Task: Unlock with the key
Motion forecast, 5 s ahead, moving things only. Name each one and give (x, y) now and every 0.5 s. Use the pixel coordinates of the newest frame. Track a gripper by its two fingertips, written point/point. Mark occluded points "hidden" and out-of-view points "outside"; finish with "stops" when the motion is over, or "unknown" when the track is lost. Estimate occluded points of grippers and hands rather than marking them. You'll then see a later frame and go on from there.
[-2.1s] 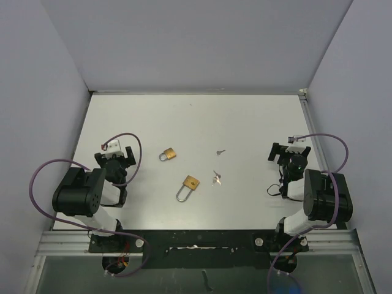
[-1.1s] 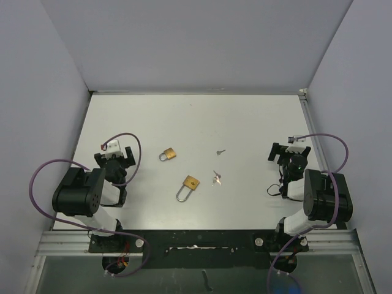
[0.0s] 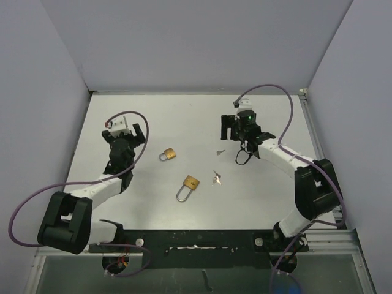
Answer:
robot's left gripper: (118, 131)/(138, 127) (139, 134)/(154, 131) (140, 140)/(155, 137) (140, 142)/(155, 138) (141, 142)/(156, 139) (141, 142)/(156, 139) (141, 142)/(156, 139) (144, 143)/(158, 140) (145, 143)/(159, 140) (152, 146)/(166, 145) (160, 145)/(174, 145)
robot's right gripper: (223, 131)/(242, 129) (210, 145)/(221, 143) (212, 149)/(219, 149) (214, 152)/(219, 152) (217, 153)/(221, 153) (218, 153)/(220, 153) (216, 140)/(218, 140) (219, 132)/(221, 132) (215, 134)/(216, 134) (214, 134)/(215, 135) (211, 147)/(212, 147)

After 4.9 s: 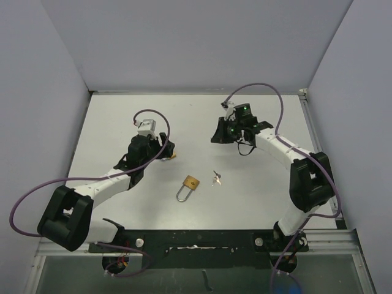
robot's left gripper: (160, 145)/(174, 144) (159, 145)/(173, 145) (159, 146)/(173, 146) (159, 146)/(173, 146) (159, 146)/(173, 146) (159, 146)/(173, 146) (159, 146)/(173, 146) (163, 147)/(176, 147) (176, 147)/(187, 146) (179, 147)/(189, 147) (178, 151)/(188, 150)
robot's right gripper: (211, 141)/(212, 141) (218, 156)/(220, 154) (222, 155)/(232, 149) (219, 157)/(228, 154) (219, 157)/(224, 155) (219, 159)/(223, 157) (220, 158)/(223, 157) (223, 159)/(225, 158) (221, 149)/(223, 148) (217, 145)/(218, 145) (213, 147)/(214, 147)

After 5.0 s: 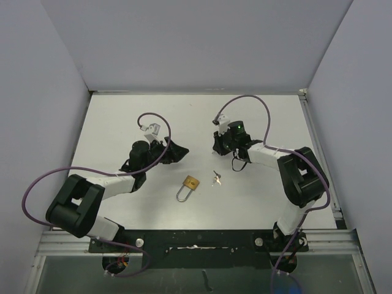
robot's left gripper: (178, 151)/(188, 150) (178, 151)/(188, 151) (177, 153)/(187, 152) (177, 153)/(187, 152) (177, 153)/(187, 152) (176, 155)/(186, 154) (175, 155)/(186, 154) (175, 155)/(186, 154) (180, 152)/(188, 153) (190, 157)/(198, 160) (188, 155)/(196, 158)
robot's right gripper: (214, 148)/(215, 147) (216, 158)/(220, 156) (215, 159)/(222, 156) (216, 158)/(223, 155) (216, 160)/(222, 156) (218, 158)/(219, 157) (219, 156)/(220, 155) (220, 151)/(221, 150) (219, 147)/(220, 147) (216, 143)/(217, 142) (212, 146)/(213, 146)

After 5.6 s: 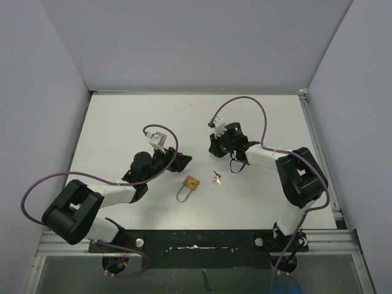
single small silver key: (211, 154) (215, 157) (211, 142) (201, 143) (200, 146) (202, 148) (202, 149) (202, 149) (203, 149) hidden hidden
robot's left gripper: (183, 154)/(191, 157) (184, 156)/(193, 159) (190, 158)/(198, 164) (196, 145)/(203, 150) (199, 150)/(205, 155) (200, 147)/(205, 152) (203, 147)/(208, 153) (204, 149)/(207, 151) (205, 148)/(206, 149) (202, 146)/(203, 147) (202, 150)/(203, 151)
robot's right gripper: (209, 150)/(210, 149) (212, 153)/(213, 152) (207, 134)/(208, 134) (199, 139)/(200, 138) (198, 140)/(199, 139) (198, 143)/(199, 142) (198, 144)/(199, 143) (199, 143)/(200, 142) (200, 144)/(201, 143) (203, 144)/(213, 140) (205, 143)/(213, 143)

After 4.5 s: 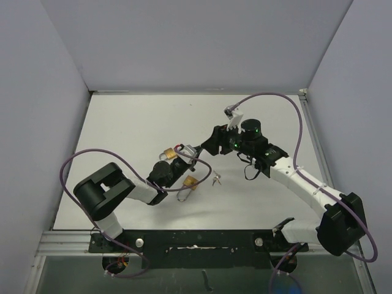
robot's left gripper: (202, 146)/(203, 147) (201, 150)/(202, 151) (204, 149)/(205, 151) (204, 149)/(205, 150) (203, 150)/(204, 151) (195, 144)/(209, 157) (172, 146)/(191, 156) (165, 137)/(180, 140) (174, 148)/(187, 150) (181, 147)/(192, 150) (187, 148)/(196, 149)
robot's right gripper: (202, 144)/(212, 141) (205, 142)/(214, 142) (204, 147)/(210, 149) (203, 152)/(209, 154) (204, 154)/(206, 155) (207, 157)/(208, 157) (217, 151)/(218, 152) (218, 161)/(219, 161) (217, 156)/(218, 155) (217, 153)/(217, 153) (215, 152)/(216, 152)

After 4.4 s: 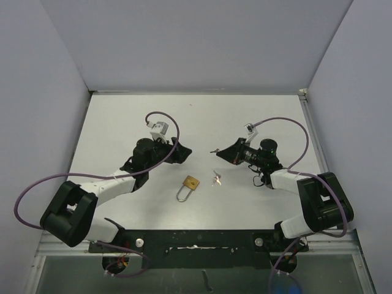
robot's left gripper: (179, 148)/(191, 150) (189, 148)/(198, 150) (164, 142)/(181, 141) (159, 150)/(175, 154) (161, 151)/(176, 158) (166, 150)/(178, 156) (171, 153)/(182, 158) (172, 154)/(183, 160) (174, 156)/(188, 162) (177, 159)/(191, 165) (178, 160)/(188, 163)

